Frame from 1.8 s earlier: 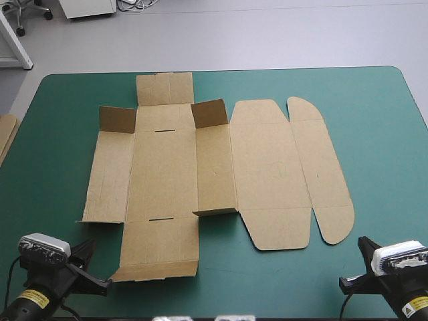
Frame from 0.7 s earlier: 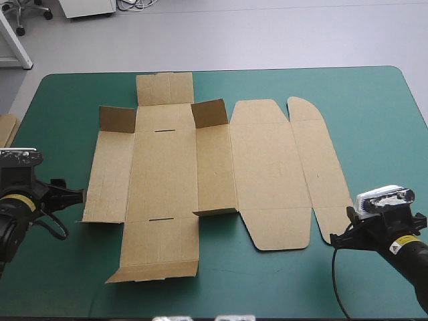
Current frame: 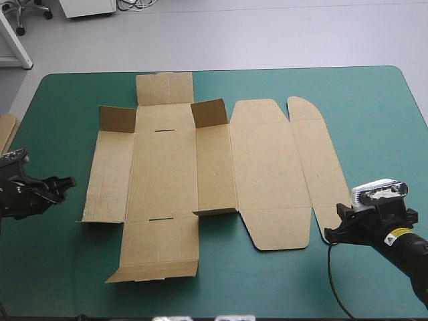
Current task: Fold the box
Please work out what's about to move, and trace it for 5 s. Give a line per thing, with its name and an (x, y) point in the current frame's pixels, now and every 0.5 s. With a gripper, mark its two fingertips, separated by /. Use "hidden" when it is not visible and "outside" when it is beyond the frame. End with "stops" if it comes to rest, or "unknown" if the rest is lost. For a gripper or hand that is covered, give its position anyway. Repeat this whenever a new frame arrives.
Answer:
brown cardboard box: (215, 176) (215, 176) (215, 176) (215, 175) (217, 174) (216, 172) (202, 166) (218, 160) (242, 173) (232, 176) (236, 199)
left gripper: (66, 187)/(65, 195) (85, 200)/(81, 205) (95, 203)/(90, 210) (101, 202)/(97, 209) (106, 198)/(104, 202) (104, 190)/(102, 194) (96, 156)/(95, 160) (120, 128)/(118, 133) (147, 124)/(144, 127) (147, 107)/(144, 111) (172, 118)/(171, 121)
right gripper: (337, 207)/(342, 205) (327, 222)/(331, 219) (325, 226)/(329, 223) (324, 227)/(328, 224) (324, 227)/(328, 223) (324, 225)/(328, 222) (325, 217)/(328, 213) (332, 207)/(336, 204) (332, 205)/(336, 202) (333, 199)/(337, 196) (342, 193)/(346, 190)

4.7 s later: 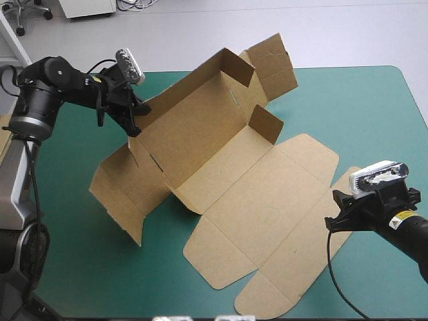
brown cardboard box: (227, 179) (238, 204) (233, 206) (235, 209) (245, 214) (252, 219) (255, 222) (255, 222) (255, 221) (250, 221) (246, 222)
left gripper: (150, 108)/(148, 112) (180, 119)/(179, 123) (190, 114)/(189, 118) (201, 114)/(201, 118) (214, 121)/(214, 125) (211, 139)/(211, 143) (209, 148)/(209, 153) (209, 147)/(209, 153) (209, 145)/(209, 152) (206, 145)/(207, 159) (205, 145)/(207, 160)
right gripper: (333, 194)/(337, 191) (344, 191)/(348, 189) (345, 187)/(349, 183) (352, 178)/(356, 174) (366, 163)/(370, 159) (363, 131)/(367, 127) (358, 109)/(361, 105) (350, 100)/(352, 96) (337, 116)/(339, 112) (334, 128)/(336, 124) (327, 143)/(328, 139)

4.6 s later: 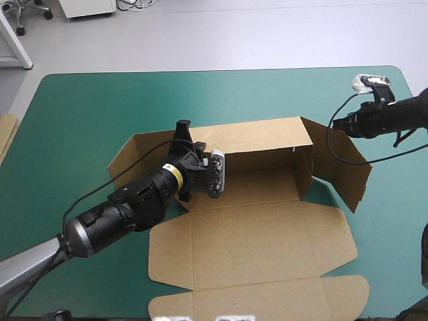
left gripper: (205, 145)/(207, 160) (205, 145)/(207, 160) (205, 145)/(207, 160) (205, 145)/(207, 160) (207, 145)/(208, 160) (207, 145)/(208, 160) (210, 145)/(210, 161) (212, 146)/(213, 162) (227, 147)/(224, 171) (234, 161)/(228, 184) (178, 113)/(170, 133)
right gripper: (334, 129)/(336, 125) (326, 145)/(327, 141) (317, 162)/(318, 157) (310, 167)/(321, 156) (293, 172)/(312, 156) (289, 165)/(311, 154) (292, 158)/(309, 151) (296, 153)/(307, 149) (293, 154)/(302, 150) stops

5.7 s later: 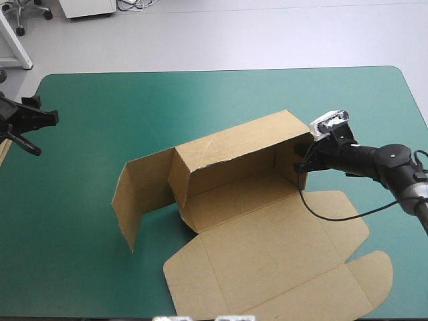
brown cardboard box: (253, 225) (258, 223) (258, 217) (255, 210) (251, 203) (250, 200) (250, 200) (250, 200) (250, 200) (251, 200) (247, 159)
left gripper: (38, 98)/(36, 110) (43, 125)/(46, 130) (53, 128)/(59, 131) (56, 128)/(62, 131) (64, 128)/(69, 130) (68, 128)/(73, 130) (68, 130)/(73, 132) (68, 131)/(74, 133) (69, 131)/(74, 133) (70, 131)/(75, 133) (79, 131)/(84, 133)
right gripper: (294, 148)/(302, 146) (300, 143)/(307, 141) (300, 134)/(307, 133) (289, 126)/(296, 125) (278, 129)/(292, 127) (281, 132)/(298, 132) (284, 131)/(300, 136) (278, 133)/(294, 138) (274, 136)/(287, 135) (281, 132)/(289, 130) (298, 94)/(304, 93)

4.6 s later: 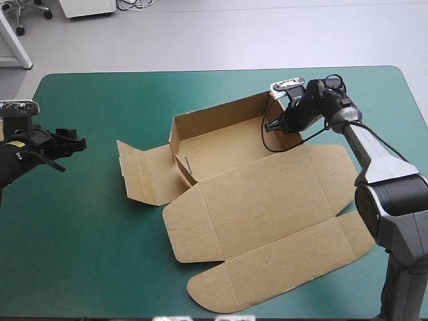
brown cardboard box: (251, 200) (246, 149) (242, 116) (244, 120) (255, 122) (270, 126) (268, 129) (264, 136) (259, 138) (245, 143) (222, 153)
left gripper: (70, 131)/(75, 133) (82, 131)/(86, 133) (99, 130)/(102, 134) (132, 121)/(132, 125) (162, 98)/(163, 103) (174, 76)/(174, 81) (175, 67)/(176, 72) (190, 78)/(191, 83) (199, 88)/(199, 93) (193, 91)/(193, 96) (174, 94)/(168, 98)
right gripper: (282, 132)/(289, 130) (301, 85)/(308, 84) (314, 55)/(321, 54) (313, 58)/(320, 57) (314, 59)/(320, 57) (316, 60)/(322, 58) (312, 62)/(319, 61) (307, 67)/(313, 66) (302, 71)/(309, 69) (291, 76)/(298, 75) (273, 88)/(280, 87)

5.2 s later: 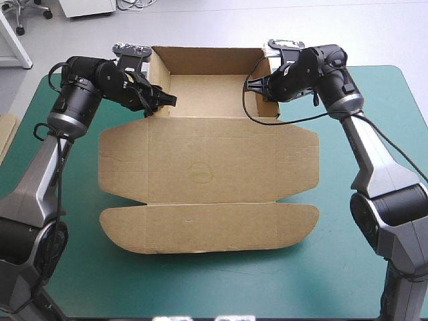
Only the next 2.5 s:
brown cardboard box: (208, 158) (210, 168) (213, 178) (216, 186) (221, 186) (221, 187)
left gripper: (163, 94)/(153, 96) (163, 103)/(154, 105) (164, 113)/(156, 114) (166, 120)/(158, 121) (171, 122)/(163, 123) (173, 122)/(165, 123)
right gripper: (262, 94)/(269, 94) (262, 104)/(269, 104) (262, 114)/(268, 114) (262, 121)/(269, 121) (266, 123)/(272, 123) (262, 123)/(275, 123)

